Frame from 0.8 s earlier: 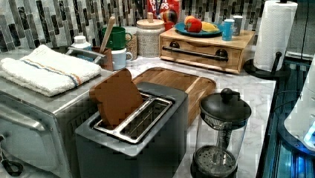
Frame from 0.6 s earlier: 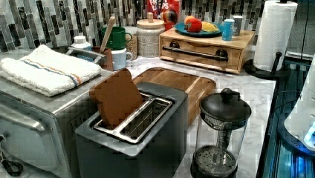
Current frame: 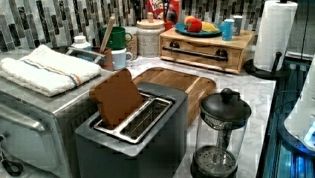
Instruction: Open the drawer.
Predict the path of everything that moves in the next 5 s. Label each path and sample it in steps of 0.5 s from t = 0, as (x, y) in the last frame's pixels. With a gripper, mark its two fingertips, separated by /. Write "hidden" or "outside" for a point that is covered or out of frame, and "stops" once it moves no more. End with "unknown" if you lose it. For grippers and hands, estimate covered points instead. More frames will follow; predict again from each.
black robot gripper: (149, 22)/(165, 21) (154, 27)/(171, 24) (164, 31)/(180, 28) (176, 34)/(191, 29) (174, 36)/(188, 31) (173, 42)/(185, 36) (177, 51)/(188, 43) (187, 63)/(198, 54) (188, 65)/(200, 57) (182, 65)/(196, 58) (175, 66)/(190, 60)

